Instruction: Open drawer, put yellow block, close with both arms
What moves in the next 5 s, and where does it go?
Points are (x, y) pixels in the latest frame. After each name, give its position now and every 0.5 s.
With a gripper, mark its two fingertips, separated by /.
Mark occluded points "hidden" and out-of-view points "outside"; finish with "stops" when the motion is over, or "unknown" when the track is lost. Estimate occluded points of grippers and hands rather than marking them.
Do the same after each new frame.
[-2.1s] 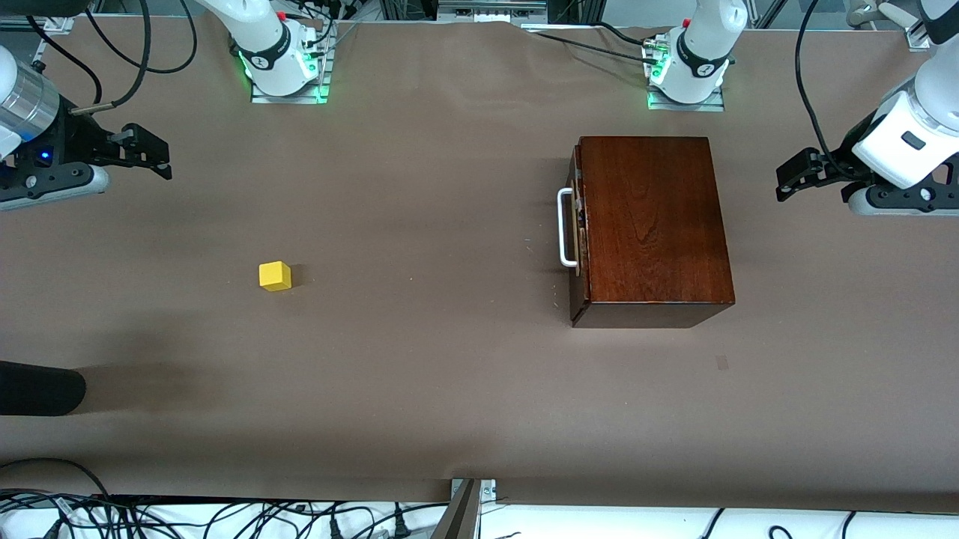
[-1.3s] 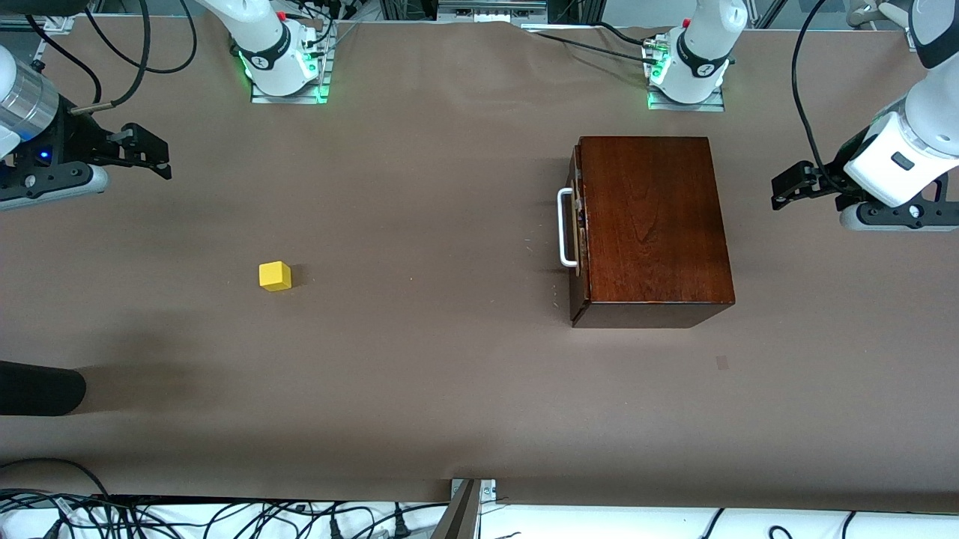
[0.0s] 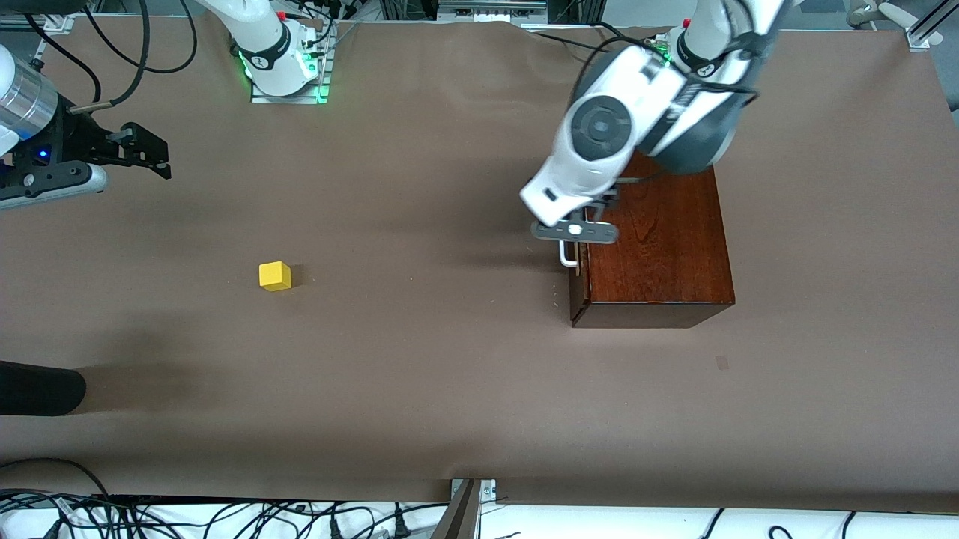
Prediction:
wooden drawer with white handle: (634, 228) (634, 228) (634, 228) (634, 228) (629, 228) (604, 228) (584, 228) stops
robot's left gripper: (539, 202)/(587, 205) (517, 211)/(561, 215) (528, 225)/(571, 227) (528, 227)/(569, 228) (521, 235)/(561, 232) (486, 234)/(527, 232) (471, 232)/(512, 231) (472, 231)/(512, 230) (466, 211)/(507, 209) (476, 194)/(523, 188) (601, 214)/(658, 206)
robot's right gripper: (104, 186)/(165, 174) (104, 186)/(165, 174) (106, 185)/(168, 172) (105, 184)/(168, 171) (105, 184)/(168, 171) (104, 184)/(166, 172) (102, 184)/(164, 172) (101, 186)/(164, 174) (103, 200)/(165, 188) (131, 218)/(189, 205) (166, 240)/(217, 229)

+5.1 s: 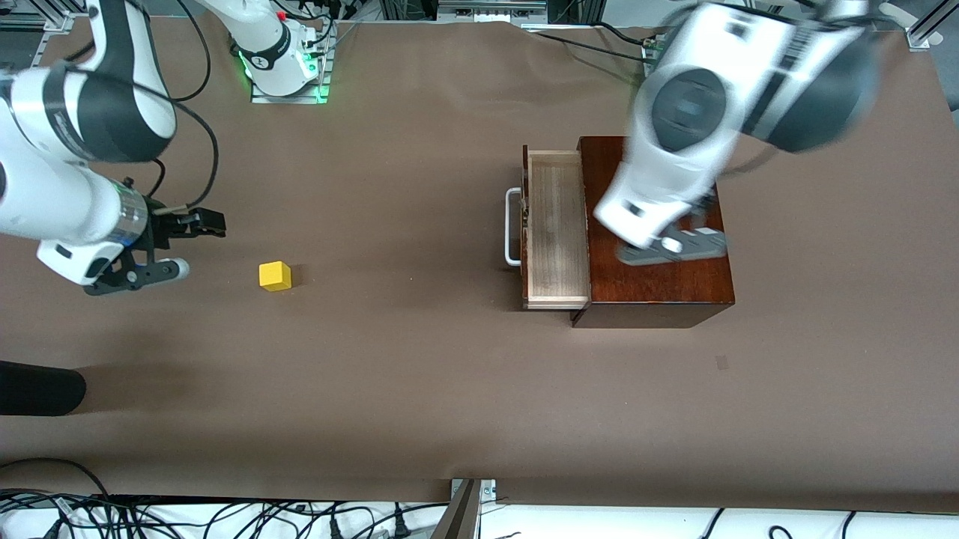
yellow block: (274, 275) (274, 275) (274, 275) (274, 275) (274, 278) (289, 278) (339, 266) (390, 253) (461, 224) (532, 195) (546, 196)
robot's left gripper: (618, 219)/(676, 211) (745, 227)/(809, 227) (780, 206)/(842, 202) (807, 196)/(868, 195) (804, 192)/(864, 193) stops
robot's right gripper: (168, 241)/(219, 231) (203, 267)/(248, 258) (240, 275)/(281, 266) (251, 280)/(289, 272) (264, 279)/(288, 274) (258, 291)/(281, 285) (282, 288)/(307, 277) (375, 257)/(397, 236) (484, 221)/(495, 196) (540, 205)/(540, 183) (546, 209)/(543, 188)

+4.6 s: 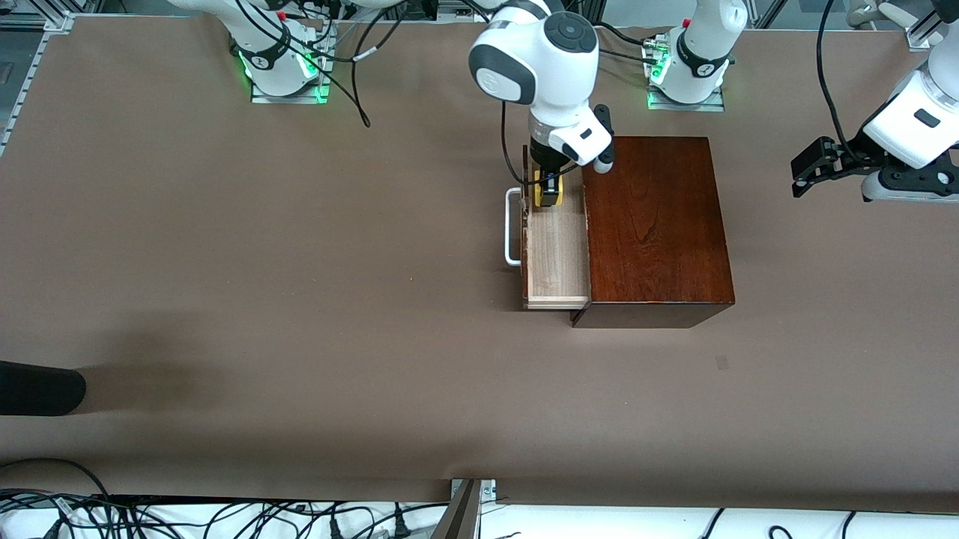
yellow block: (547, 189) (546, 197) (546, 206) stops
robot's left gripper: (798, 190)/(863, 194) (796, 192)/(861, 196) (796, 192)/(861, 196) (796, 192)/(861, 196) (798, 195)/(863, 198) (793, 195)/(858, 199) (789, 194)/(855, 199) (758, 183)/(821, 193) (666, 169)/(706, 207) (538, 125)/(559, 172) (480, 161)/(479, 205)
robot's right gripper: (545, 204)/(544, 182) (545, 210)/(543, 189) (543, 219)/(541, 198) (544, 227)/(541, 200) (544, 217)/(541, 180) (469, 242)/(484, 198) (329, 269)/(370, 221) (174, 238)/(233, 204) (120, 210)/(179, 193) (104, 209)/(164, 194) (111, 210)/(171, 193)

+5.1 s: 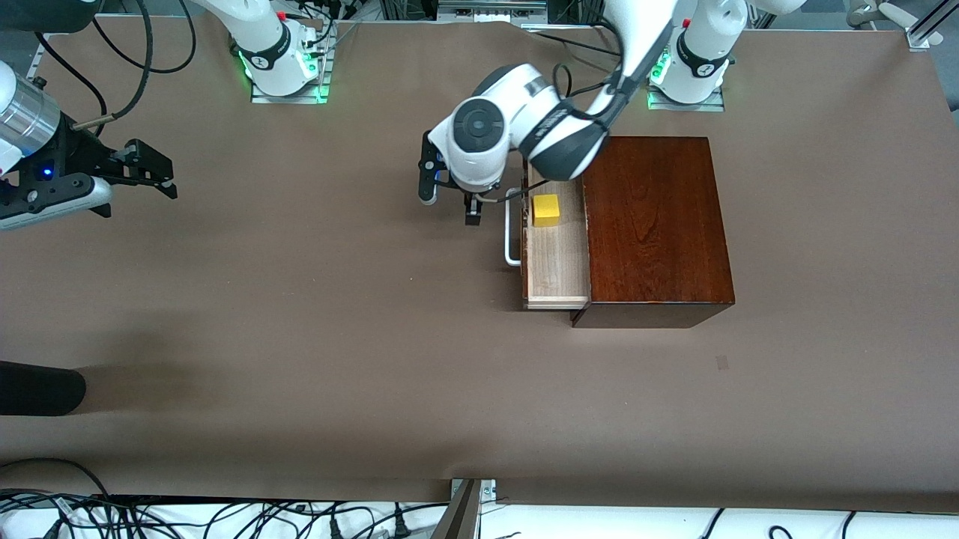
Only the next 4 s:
wooden drawer with white handle: (580, 228) (583, 228) (621, 228) (634, 228) stops
robot's left gripper: (476, 171)/(473, 213) (499, 197)/(490, 235) (542, 200)/(532, 240) (555, 202)/(544, 242) (558, 201)/(548, 241) (543, 196)/(539, 238) (558, 201)/(570, 247) (677, 239)/(713, 286) (746, 234)/(790, 276)

